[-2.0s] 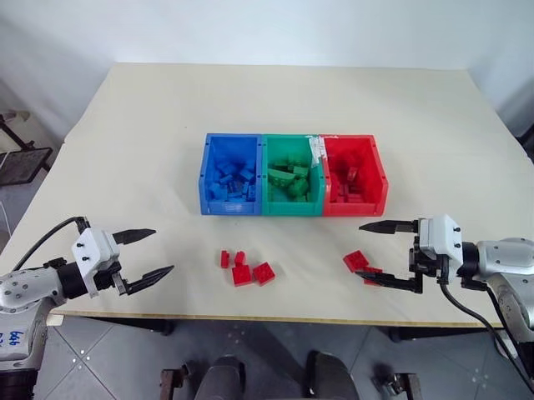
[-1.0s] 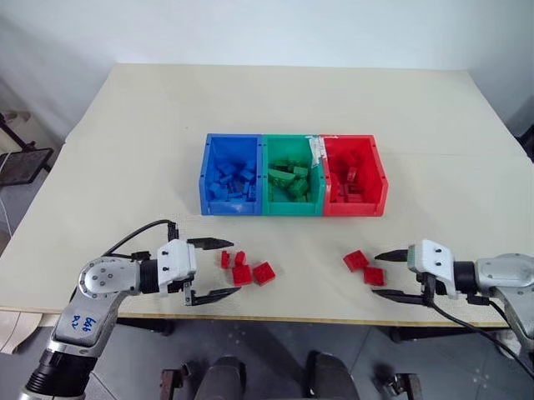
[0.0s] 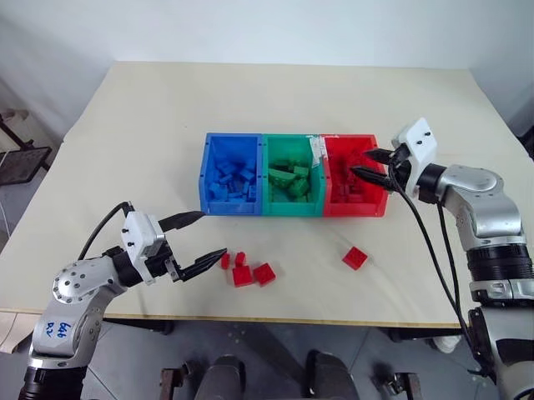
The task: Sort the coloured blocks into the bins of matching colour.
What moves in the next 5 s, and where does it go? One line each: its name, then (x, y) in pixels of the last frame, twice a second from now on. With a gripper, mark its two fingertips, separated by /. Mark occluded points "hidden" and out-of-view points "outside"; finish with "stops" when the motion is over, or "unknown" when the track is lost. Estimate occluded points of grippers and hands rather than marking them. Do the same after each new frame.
red square block: (357, 161) (351, 174) (344, 173) (344, 173) (344, 173) (344, 173) (347, 173) (352, 174) (354, 174) (355, 174) hidden
red square block: (355, 258) (358, 258) (351, 256) (355, 211) (359, 166) (352, 172) (352, 179) (354, 186) (355, 186) (357, 186) (360, 187)
red square block: (264, 273) (266, 273) (261, 273) (261, 274) (261, 274) (262, 274) (264, 273) (267, 273) (291, 240) (315, 207) (352, 158)
left gripper: (205, 212)/(227, 249) (218, 233)/(229, 273) (234, 239)/(239, 283) (216, 232)/(228, 271) (199, 224)/(217, 259) (203, 226)/(220, 264) (223, 236)/(233, 276) (250, 242)/(256, 283) (282, 216)/(289, 250) (313, 190)/(321, 216) (350, 149)/(364, 168)
right gripper: (363, 153)/(350, 168) (418, 209)/(398, 243) (390, 239)/(379, 275) (379, 201)/(367, 226) (369, 163)/(355, 177) (367, 174)/(352, 198) (372, 207)/(361, 242) (378, 237)/(370, 278) (394, 227)/(378, 265) (411, 218)/(387, 252) (436, 208)/(401, 235)

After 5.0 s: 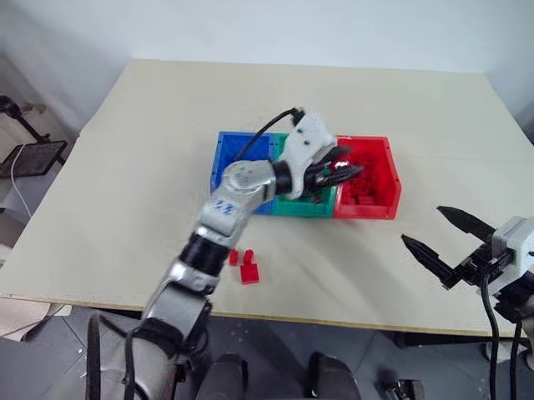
red square block: hidden hidden (345, 172) (353, 174) (352, 174) (351, 174) (352, 174) (356, 174) hidden hidden hidden
red square block: (360, 187) (359, 187) (346, 183) (355, 186) stops
red square block: (352, 158) (356, 169) (344, 177) (352, 179) stops
small red block: (248, 257) hidden (237, 260) (244, 257) (243, 256) (244, 252) (263, 232) (353, 142) (348, 162) (336, 169) (340, 170)
small narrow red block: (234, 258) hidden (223, 261) (229, 258) (229, 258) (228, 258) (228, 258) (231, 258) hidden (225, 259) (229, 258)
left gripper: (350, 149)/(364, 168) (364, 145)/(380, 169) (304, 162)/(313, 198) (185, 223)/(196, 257) (220, 230)/(223, 263) (249, 240)/(249, 262) (269, 223)/(271, 236) (358, 132)/(366, 145) (356, 134)/(374, 165) (219, 175)/(228, 215) (185, 234)/(196, 273)
right gripper: (436, 208)/(401, 235) (443, 220)/(403, 244) (406, 212)/(374, 244) (360, 216)/(346, 259) (362, 226)/(350, 269) (364, 236)/(352, 279) (382, 232)/(364, 272) (446, 217)/(406, 241) (442, 224)/(400, 248) (370, 213)/(351, 255) (341, 223)/(336, 268)

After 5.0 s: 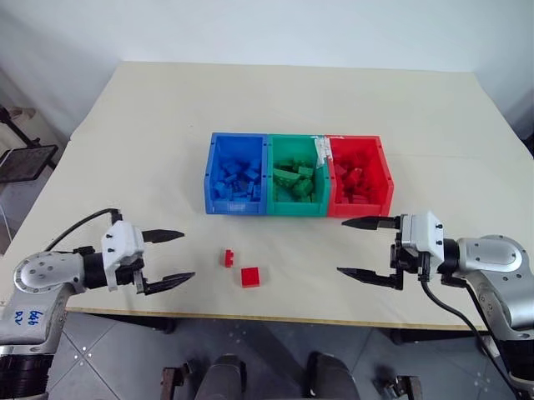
red square block: (249, 277) (248, 277) (258, 265) (300, 210) (347, 170) (354, 171) (350, 174) (347, 175) (345, 174) (352, 176) (351, 176)
small narrow red block: (229, 258) (227, 259) hidden (230, 258) hidden hidden hidden (226, 259) (230, 256) (276, 222) (373, 138)
left gripper: (185, 234)/(196, 273) (244, 253)/(249, 292) (260, 253)/(263, 280) (301, 200)/(307, 220) (351, 156)/(363, 176) (311, 168)/(325, 200) (227, 214)/(239, 249) (201, 243)/(207, 280) (237, 244)/(239, 273) (277, 214)/(282, 231) (371, 131)/(385, 148)
right gripper: (341, 223)/(336, 268) (358, 238)/(350, 282) (367, 241)/(354, 283) (397, 233)/(370, 267) (423, 237)/(385, 263) (402, 238)/(371, 268) (356, 238)/(342, 277) (337, 242)/(332, 286) (358, 251)/(347, 294) (385, 248)/(364, 285) (437, 252)/(394, 274)

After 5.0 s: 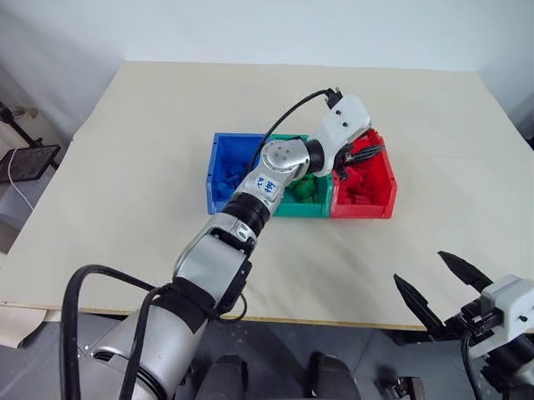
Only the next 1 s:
small narrow red block: (373, 138) (360, 173) (353, 173)
left gripper: (371, 131)/(385, 148) (349, 129)/(366, 166) (186, 194)/(203, 227)
right gripper: (437, 252)/(394, 274) (430, 242)/(385, 266) (395, 214)/(370, 248)

